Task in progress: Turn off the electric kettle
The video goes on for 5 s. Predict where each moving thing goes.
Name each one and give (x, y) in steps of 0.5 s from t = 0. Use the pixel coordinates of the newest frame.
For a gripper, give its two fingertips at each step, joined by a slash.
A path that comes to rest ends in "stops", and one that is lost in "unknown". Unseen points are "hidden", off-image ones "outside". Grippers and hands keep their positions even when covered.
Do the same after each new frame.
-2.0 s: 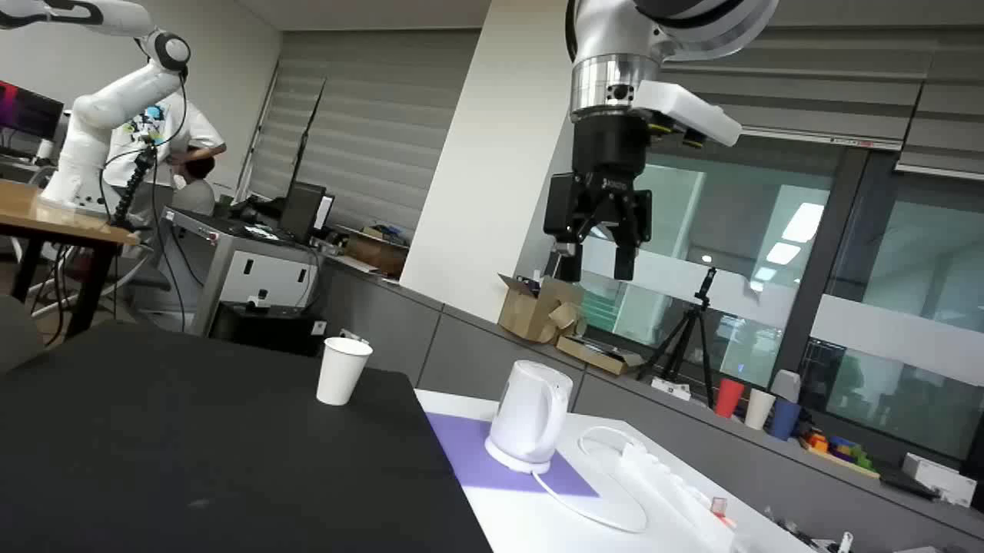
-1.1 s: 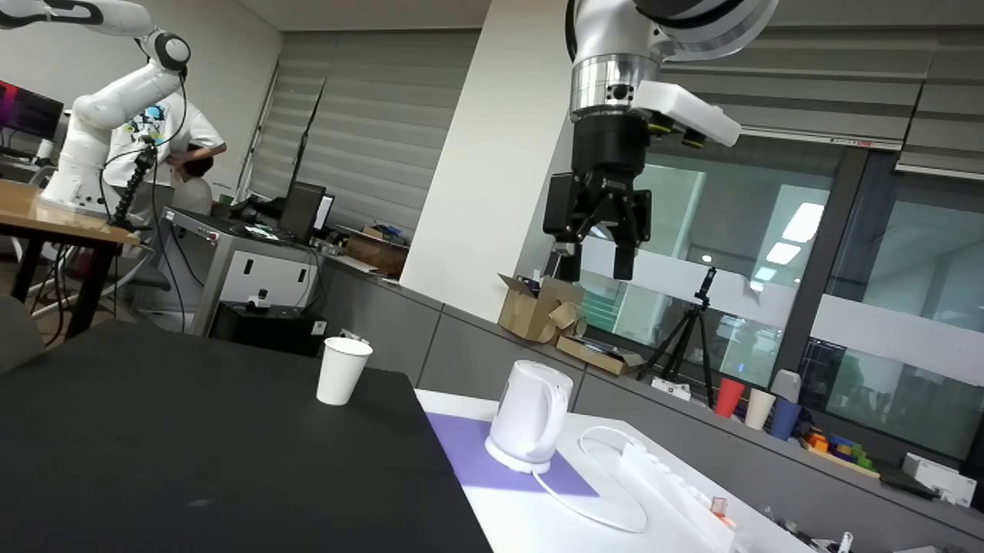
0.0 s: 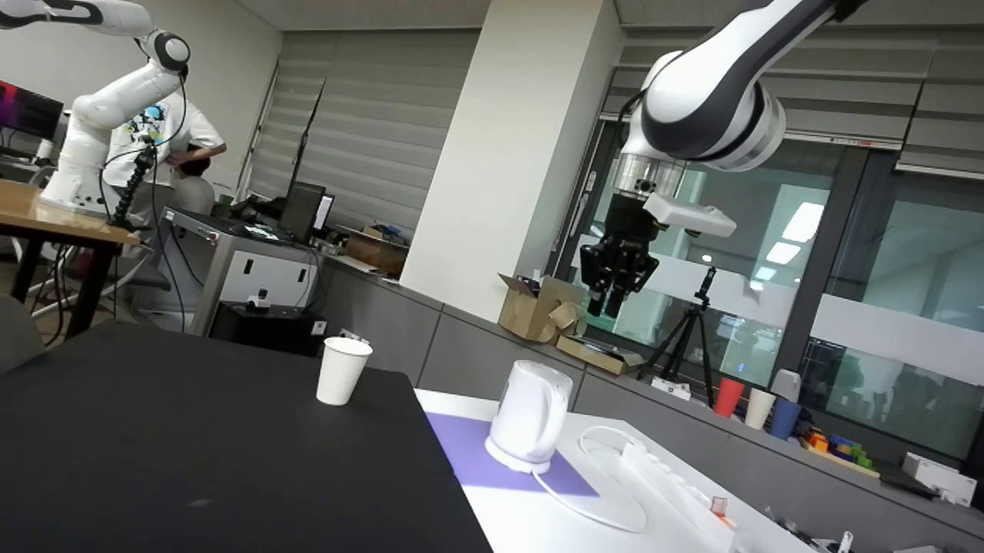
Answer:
gripper: (609, 314)/(593, 313) (600, 336)/(599, 336) (598, 339)/(597, 339) (597, 340)/(597, 340) (588, 357)/(588, 357) (577, 381)/(576, 381) (573, 393)/(573, 393) (568, 397)/(568, 397) (566, 399)/(565, 399) (567, 412)/(567, 412) (565, 408)/(565, 408)

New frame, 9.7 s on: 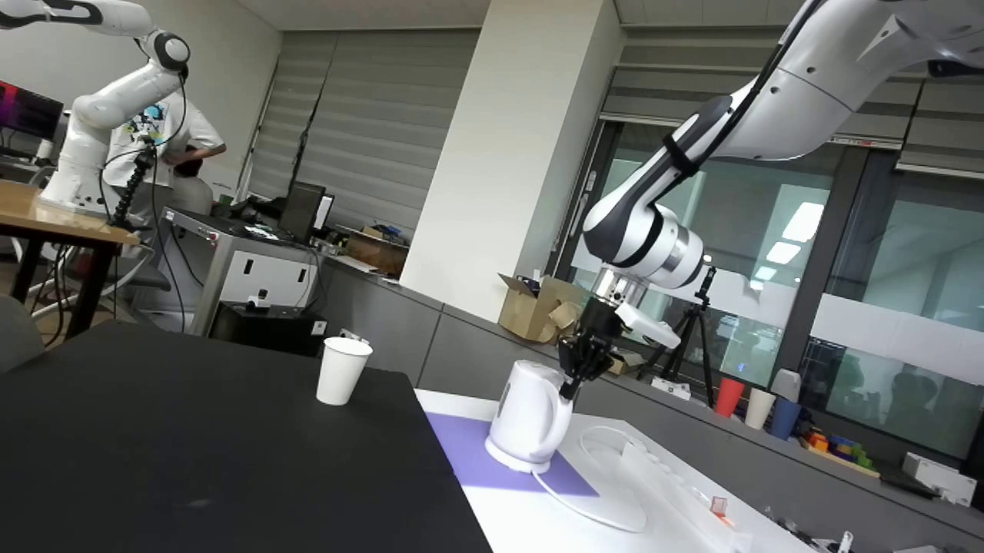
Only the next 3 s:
gripper: (566, 398)/(566, 398) (568, 397)/(568, 396) (571, 397)/(570, 397) (571, 398)/(570, 398) (571, 404)/(571, 404) (561, 449)/(561, 449) (557, 416)/(556, 416)

